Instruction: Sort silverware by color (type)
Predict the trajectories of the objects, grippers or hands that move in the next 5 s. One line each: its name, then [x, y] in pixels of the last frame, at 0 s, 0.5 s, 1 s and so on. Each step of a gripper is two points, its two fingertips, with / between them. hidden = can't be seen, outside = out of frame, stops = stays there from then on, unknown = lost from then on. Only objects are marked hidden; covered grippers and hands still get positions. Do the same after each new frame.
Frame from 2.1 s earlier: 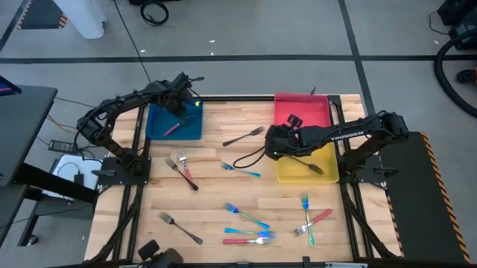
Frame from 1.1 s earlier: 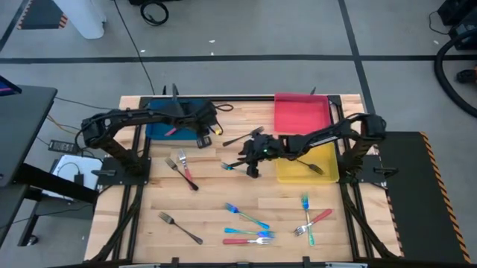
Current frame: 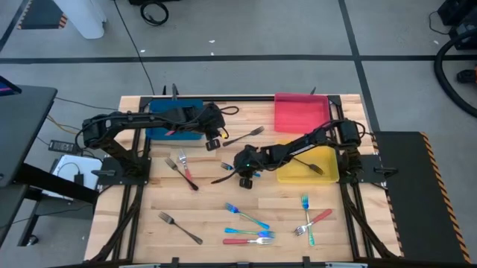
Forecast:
small iridescent fork: [241, 170] [241, 169] [249, 155] hidden hidden [300, 116] stops
robot's left gripper: [219, 127]/[220, 132] [219, 127]/[221, 131] [219, 127]/[221, 131] [219, 126]/[221, 131] [220, 126]/[221, 131] [222, 125]/[223, 129] [216, 133]/[217, 138] [202, 156]/[202, 161] [211, 176]/[210, 182] [230, 181]/[229, 186] [239, 198]/[237, 203]
robot's right gripper: [237, 172]/[238, 167] [238, 168]/[238, 168] [243, 154]/[244, 154] [268, 118]/[268, 118] [293, 108]/[293, 108] [294, 111]/[295, 110] [294, 112]/[296, 110] [280, 116]/[283, 114] [268, 132]/[270, 129] [265, 132]/[267, 130] [261, 146]/[263, 143]

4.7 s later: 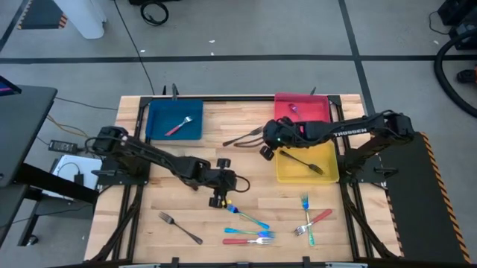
large iridescent fork: [247, 216] [247, 216] [247, 216] [247, 216] [248, 215] [245, 197] [243, 176] [240, 153] [239, 131] [221, 121] [204, 111]
robot's left gripper: [234, 184]/[233, 190] [241, 202]/[240, 207] [245, 213]/[243, 218] [246, 213]/[244, 218] [244, 212]/[243, 213] [243, 198]/[243, 199] [241, 175]/[240, 176] [238, 153]/[238, 153] [236, 131]/[237, 131] [230, 107]/[230, 108] [197, 98]/[197, 99]
robot's right gripper: [263, 139]/[265, 136] [260, 151]/[262, 148] [260, 162]/[262, 159] [259, 167]/[261, 164] [259, 167]/[261, 164] [258, 161]/[260, 157] [266, 150]/[268, 146] [275, 137]/[277, 133] [285, 117]/[287, 114] [292, 111]/[295, 108] [292, 112]/[294, 109]

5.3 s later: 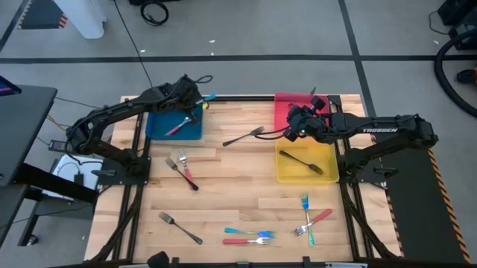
large iridescent fork: [193, 105] [179, 109] [183, 104] [189, 88] [200, 77] [221, 82] [237, 92] [243, 99] [244, 101] stops
robot's left gripper: [194, 104]/[194, 105] [177, 110]/[178, 110] [182, 105]/[182, 106] [189, 86]/[189, 86] [200, 80]/[201, 81] [219, 82]/[220, 83] [237, 95]/[237, 96] [242, 104]/[242, 105] [242, 105]/[242, 106] [242, 107]/[243, 108] [242, 109]/[243, 110]
robot's right gripper: [292, 112]/[294, 109] [294, 108]/[297, 106] [294, 106]/[297, 104] [297, 88]/[300, 86] [298, 86]/[301, 84] [281, 90]/[283, 88] [265, 100]/[267, 97] [248, 108]/[250, 105] [248, 101]/[250, 98] [250, 96]/[253, 94] [247, 96]/[248, 94]

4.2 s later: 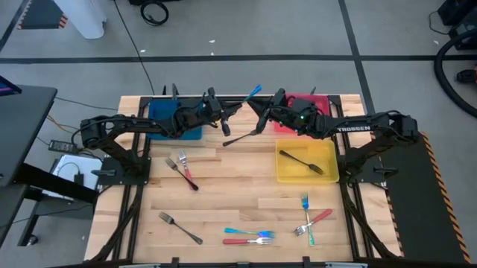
large iridescent fork: [244, 100] [245, 103] [246, 105] [246, 106] hidden hidden [297, 118] stops
robot's left gripper: [242, 105]/[242, 106] [243, 107]/[243, 108] [242, 111]/[242, 112] [242, 115]/[243, 117] [243, 132]/[243, 136] [241, 128]/[242, 132] [235, 114]/[236, 118] [234, 114]/[236, 118] [236, 125]/[237, 129] [243, 160]/[243, 164] [222, 188]/[221, 192]
robot's right gripper: [248, 100]/[250, 97] [251, 95]/[253, 93] [245, 97]/[245, 97] [254, 99]/[254, 99] [288, 105]/[288, 105] [301, 108]/[301, 107] [303, 110]/[305, 108] [298, 108]/[301, 105] [287, 107]/[291, 103] [276, 120]/[279, 117] [263, 147]/[266, 143]

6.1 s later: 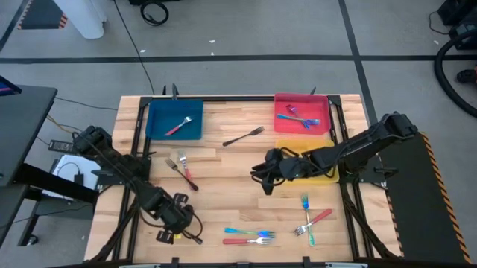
black fork: [180, 228] [181, 228] [181, 228] [186, 222] [202, 204] [229, 171] [241, 144] [243, 134] [243, 128] stops
robot's left gripper: [182, 224]/[180, 228] [180, 226]/[179, 230] [182, 225]/[180, 229] [183, 224]/[183, 224] [201, 203]/[201, 204] [235, 169]/[235, 169] [244, 136]/[244, 136] [249, 132]/[249, 132] [247, 122]/[248, 122] stops
robot's right gripper: [251, 173]/[253, 169] [250, 176]/[252, 172] [250, 176]/[252, 172] [250, 176]/[252, 171] [247, 174]/[247, 169] [252, 171]/[253, 166] [255, 155]/[257, 150] [255, 135]/[258, 130] [251, 126]/[254, 121] [249, 118]/[252, 113] [248, 114]/[249, 113]

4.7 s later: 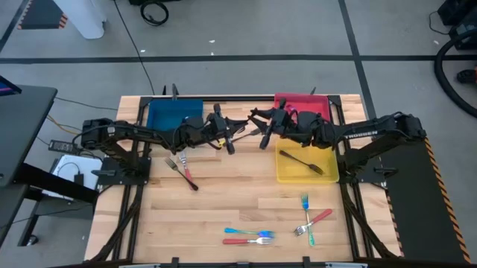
black fork: [244, 125] [244, 125] [245, 126] [265, 120] [282, 133] [299, 146] [312, 157] [308, 161] stops
robot's left gripper: [247, 122]/[247, 122] [247, 123]/[247, 123] [247, 123]/[247, 124] [246, 120]/[247, 125] [230, 101]/[233, 105] [224, 91]/[227, 95] [223, 93]/[226, 97] [230, 105]/[233, 109] [241, 132]/[242, 137] [244, 166]/[245, 171] [246, 190]/[246, 196]
robot's right gripper: [248, 115]/[251, 110] [248, 115]/[248, 115] [248, 117]/[248, 117] [266, 111]/[266, 111] [300, 131]/[300, 131] [306, 149]/[306, 149] [305, 154]/[306, 152] [305, 163]/[307, 160] [291, 163]/[293, 160] [271, 157]/[273, 155] [268, 164]/[269, 161]

